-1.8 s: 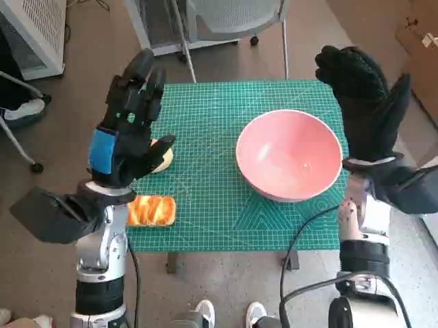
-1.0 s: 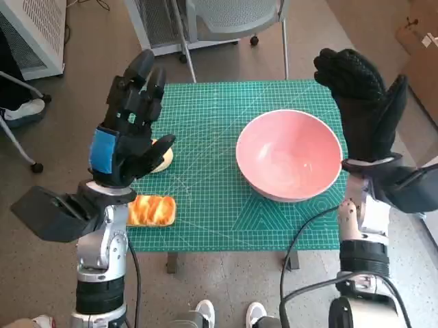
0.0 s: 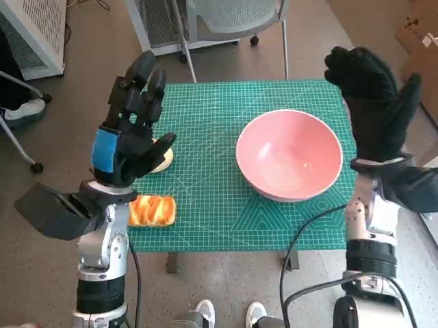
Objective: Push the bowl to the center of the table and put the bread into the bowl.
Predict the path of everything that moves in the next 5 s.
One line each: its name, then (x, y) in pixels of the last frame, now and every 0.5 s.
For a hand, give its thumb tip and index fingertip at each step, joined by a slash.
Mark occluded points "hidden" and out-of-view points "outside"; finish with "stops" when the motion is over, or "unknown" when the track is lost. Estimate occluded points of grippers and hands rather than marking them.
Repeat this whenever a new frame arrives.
pink bowl: (289, 156) (289, 156) (289, 156) (289, 156) (263, 163) (241, 169) (237, 169) stops
hand on the left: (174, 136)/(151, 53) (173, 136)/(150, 53) (172, 135)/(149, 53) (172, 135)/(149, 53) (169, 136)/(144, 54) (165, 140)/(138, 60) (159, 144)/(130, 65) (139, 150)/(105, 68) (125, 184)/(105, 98) (128, 224)/(129, 148) (136, 225)/(141, 162)
hand on the right: (416, 76)/(359, 49) (416, 85)/(368, 66) (416, 95)/(377, 83) (381, 111)/(350, 108) (346, 125)/(316, 123) (332, 114)/(299, 109) (334, 100)/(300, 98) (380, 63)/(335, 51) (421, 64)/(363, 33) (426, 59)/(365, 28) (422, 63)/(362, 32)

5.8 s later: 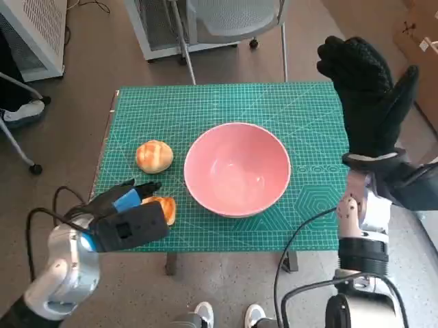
long striped bread loaf: (147, 210) (147, 212) (145, 207) (163, 191) (185, 172) (206, 153) (215, 152) (226, 156) (240, 158) (236, 160) (223, 166)
hand on the left: (149, 227)/(159, 185) (149, 227)/(161, 192) (139, 224)/(164, 190) (153, 206)/(183, 177) (174, 184)/(205, 162) (194, 162)/(228, 147) (199, 161)/(234, 147) (201, 163)/(240, 143) (205, 164)/(248, 129) (192, 161)/(231, 115) (153, 148)/(185, 93)
hand on the right: (414, 68)/(356, 40) (418, 69)/(358, 40) (422, 73)/(362, 43) (422, 77)/(363, 46) (421, 80)/(363, 49) (421, 83)/(363, 52) (422, 90)/(365, 58) (423, 95)/(367, 61) (423, 96)/(367, 62) (419, 96)/(364, 63) (416, 96)/(361, 62)

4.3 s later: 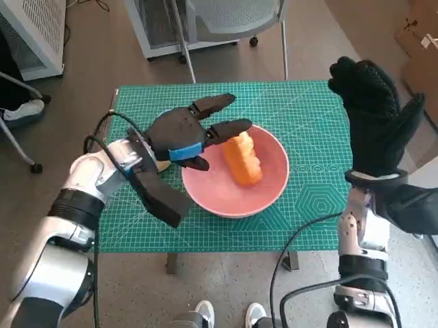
long striped bread loaf: (241, 158) (228, 164) (223, 166) (228, 164) (225, 166) stops
round bread bun: (155, 156) (155, 156) (155, 156) (155, 156) (155, 156) (155, 156) (155, 156) (153, 157) (150, 147) (174, 110) (222, 126)
hand on the left: (207, 167)/(250, 124) (168, 153)/(204, 102) (143, 150)/(172, 93) (139, 160)/(164, 105) (141, 166)/(167, 119) (143, 171)/(169, 131) (148, 172)/(171, 139) (150, 173)/(170, 146) (149, 163)/(168, 137) (171, 128)/(193, 97) (213, 142)/(243, 117)
hand on the right: (421, 96)/(365, 63) (417, 96)/(362, 62) (413, 93)/(358, 60) (409, 87)/(354, 56) (411, 87)/(355, 57) (412, 88)/(357, 58) (414, 91)/(358, 59) (415, 94)/(360, 61) (416, 96)/(361, 61) (413, 94)/(359, 62) (411, 92)/(356, 63)

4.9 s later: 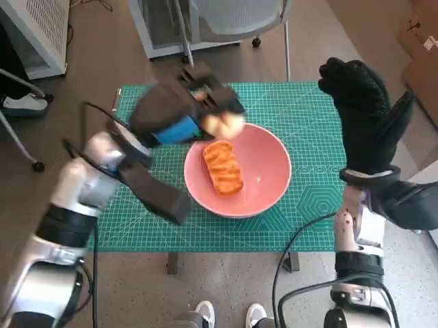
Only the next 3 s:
round bread bun: (221, 120) (226, 150) (229, 161) (247, 166) (257, 169) (254, 167) (250, 165)
hand on the left: (212, 137)/(242, 110) (217, 165)/(246, 146) (220, 176)/(250, 156) (223, 176)/(254, 134) (214, 168)/(236, 103) (199, 154)/(203, 73) (183, 141)/(170, 43)
hand on the right: (410, 91)/(355, 63) (414, 95)/(359, 64) (419, 100)/(363, 66) (419, 101)/(363, 67) (416, 95)/(359, 61) (413, 85)/(354, 51) (410, 75)/(349, 42)

